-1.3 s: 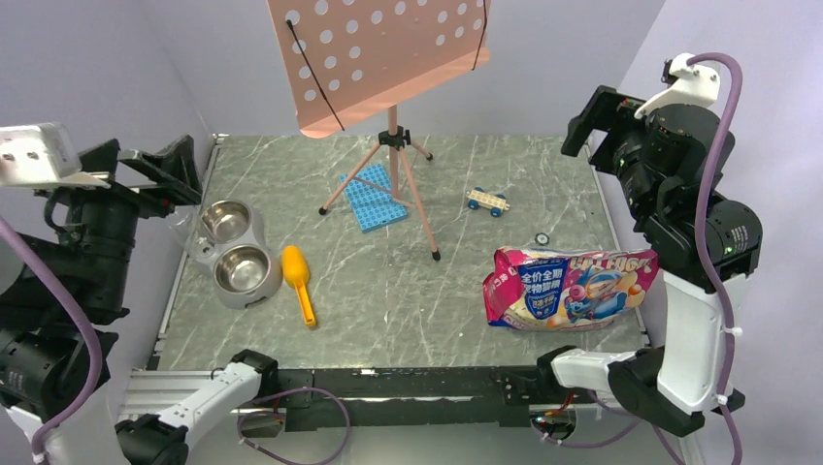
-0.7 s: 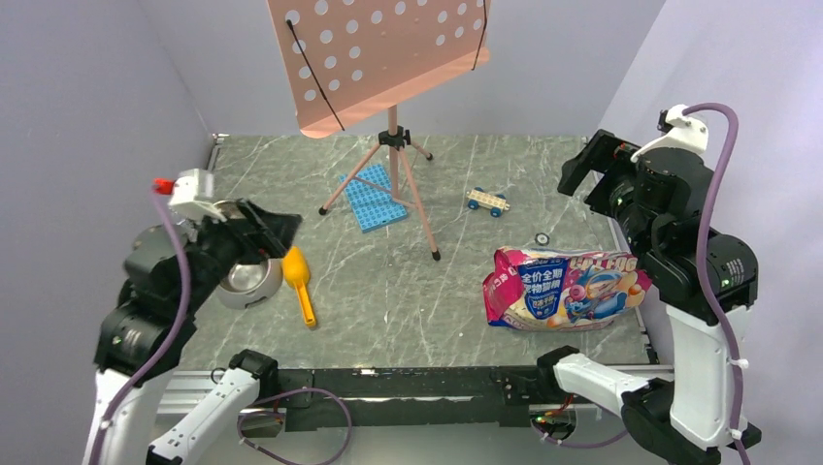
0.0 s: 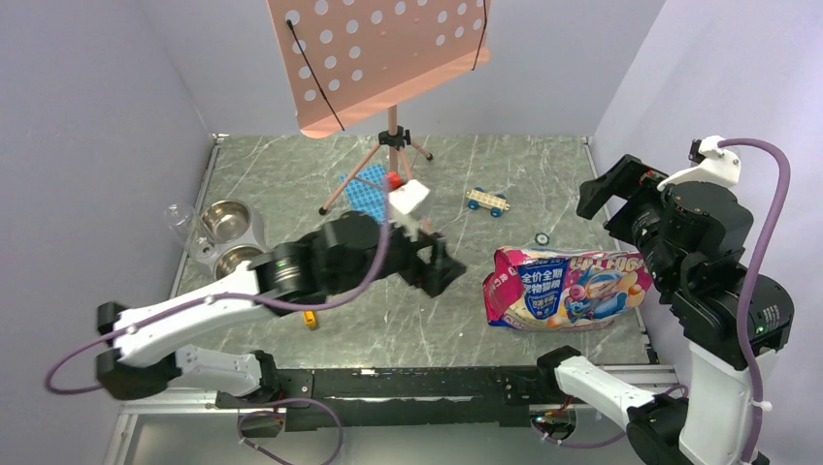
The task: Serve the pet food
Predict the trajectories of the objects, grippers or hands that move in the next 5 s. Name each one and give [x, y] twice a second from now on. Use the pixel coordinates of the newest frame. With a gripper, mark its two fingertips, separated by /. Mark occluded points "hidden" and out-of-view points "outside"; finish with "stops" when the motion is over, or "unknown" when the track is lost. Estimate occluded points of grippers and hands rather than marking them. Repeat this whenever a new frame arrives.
pink and blue pet food bag: [567, 289] [566, 289] [565, 288] [559, 287] [497, 280] [489, 284] stops
robot's left gripper: [435, 241]/[465, 266] [522, 235]/[547, 272] [543, 245]/[550, 257] [528, 251]/[528, 251] [465, 255]/[465, 255] [463, 263]/[463, 263] [473, 244]/[483, 253] [499, 230]/[520, 247] [514, 230]/[522, 236] [516, 229]/[521, 232] [519, 234]/[520, 235]
robot's right gripper: [584, 183]/[632, 204] [612, 189]/[657, 214] [622, 197]/[666, 223] [596, 200]/[640, 225] [526, 218]/[561, 240] [533, 225]/[552, 239] [516, 232]/[530, 242] [539, 225]/[568, 246] [536, 242]/[565, 261] [532, 244]/[561, 263] [535, 236]/[558, 256]

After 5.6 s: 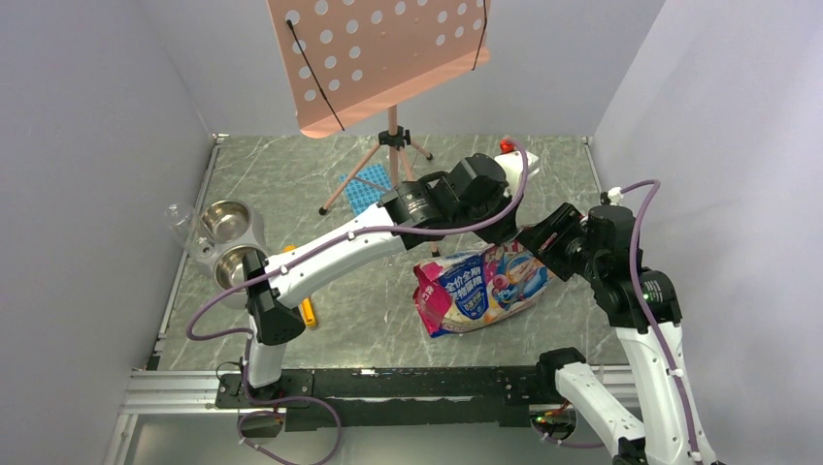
robot's right gripper: [518, 235]/[536, 252] [521, 230]/[539, 247] [518, 229]/[534, 245] [523, 235]/[525, 236] [518, 234]/[524, 240] [518, 234]/[519, 234] [531, 251]/[531, 251] [530, 236]/[551, 250] [527, 233]/[538, 243] [521, 231]/[526, 238] [522, 237]/[522, 237]

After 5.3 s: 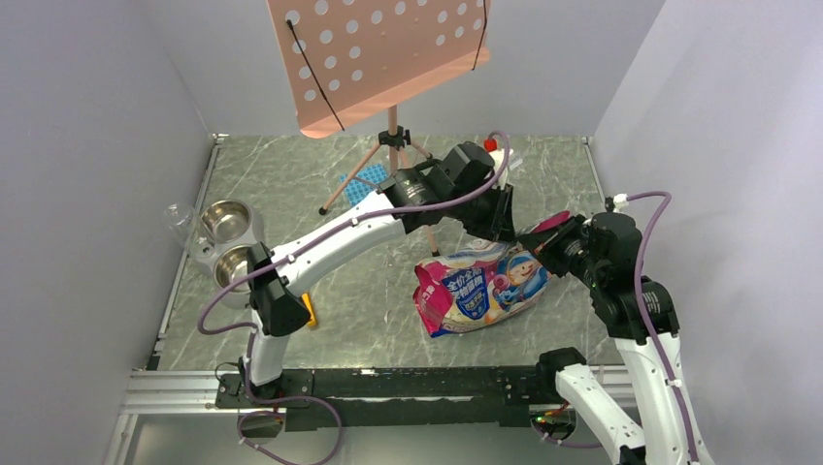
robot's left gripper: [511, 240]/[515, 242] [509, 236]/[509, 236] [506, 234]/[506, 234] [498, 216]/[498, 216] [498, 225]/[505, 227] [495, 225]/[503, 228] [495, 234]/[508, 240] [499, 239]/[506, 242] [499, 232]/[510, 236] [508, 238]/[510, 238] [503, 222]/[503, 222]
robot's right gripper: [522, 237]/[522, 237] [520, 236]/[520, 236] [518, 240]/[518, 240] [530, 269]/[538, 274] [525, 235]/[542, 248] [511, 231]/[518, 237] [511, 235]/[511, 236] [512, 237]/[512, 237] stops

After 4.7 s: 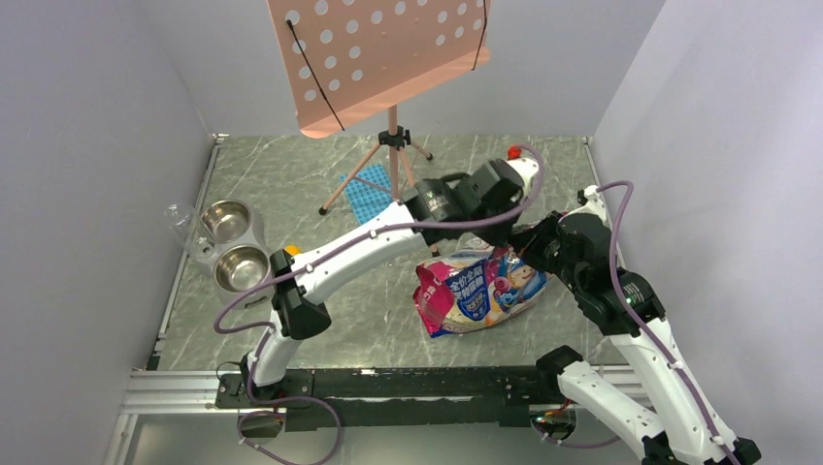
robot's left gripper: [509, 235]/[509, 235] [498, 201]/[498, 201] [485, 212]/[500, 218] [518, 245]/[528, 251] [505, 250]/[514, 257] [506, 243]/[515, 251] [504, 237]/[519, 250] [506, 240]/[521, 253] [514, 234]/[529, 245] [517, 239]/[524, 244] [516, 248]/[518, 250]
robot's right gripper: [513, 238]/[513, 238] [518, 251]/[519, 251] [520, 243]/[520, 243] [523, 251]/[523, 251] [519, 260]/[553, 284] [555, 263]/[575, 282] [544, 246]/[556, 256] [537, 250]/[548, 259] [538, 252]/[549, 260] [539, 252]/[550, 260] [534, 246]/[544, 254]

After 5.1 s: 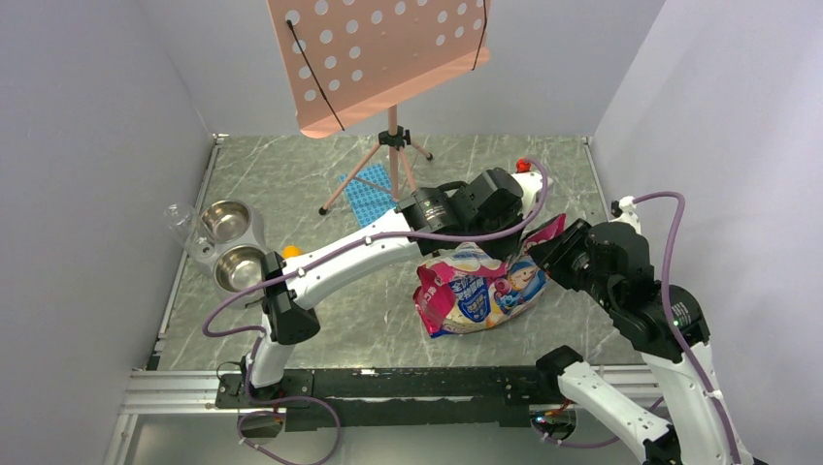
pink and blue pet food bag: [486, 281] [482, 285] [482, 285] [480, 283] [480, 282] [480, 282] [480, 283] [481, 283] [481, 281] [479, 275] [470, 269]
robot's left gripper: [515, 250]/[516, 250] [512, 246]/[512, 246] [510, 245]/[510, 245] [504, 246]/[504, 246] [501, 240]/[501, 240] [509, 239]/[509, 239] [509, 234]/[509, 234] [498, 225]/[507, 231] [492, 232]/[510, 244] [476, 217]/[476, 217] [433, 218]/[433, 218]
robot's right gripper: [530, 248]/[539, 255] [511, 247]/[518, 252] [506, 251]/[512, 254] [505, 253]/[505, 253] [524, 264]/[525, 264] [515, 244]/[527, 252] [497, 250]/[510, 258] [503, 255]/[503, 255] [504, 256]/[504, 257] [515, 263]/[516, 263] [511, 248]/[511, 248]

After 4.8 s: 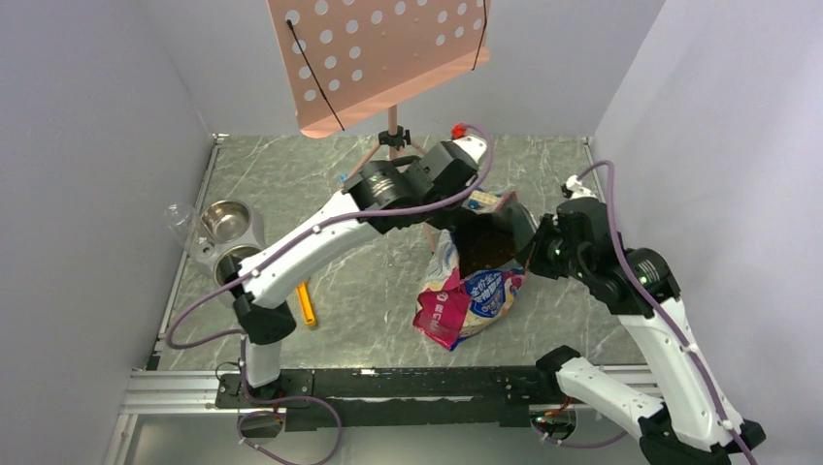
pink and blue pet food bag: [473, 270] [462, 267] [463, 267] [486, 267] [550, 267] [539, 275] [532, 280] [532, 282] [530, 284] [522, 286] [514, 289]
robot's left gripper: [449, 213]/[449, 213] [431, 225]/[431, 225] [435, 225]/[435, 225] [442, 225]/[442, 225] [455, 210]/[470, 218] [346, 253]/[377, 262] [436, 260]/[462, 271] [460, 260]/[480, 264] [481, 268]/[481, 268] [464, 265]/[464, 265] [456, 252]/[456, 252]
robot's right gripper: [520, 256]/[520, 256] [492, 235]/[521, 245] [509, 238]/[530, 248] [521, 246]/[521, 246] [566, 204]/[566, 204] [491, 243]/[491, 243] [497, 246]/[498, 246] [501, 247]/[501, 247] [506, 257]/[506, 257] [494, 266]/[514, 264] [504, 267]/[508, 266]

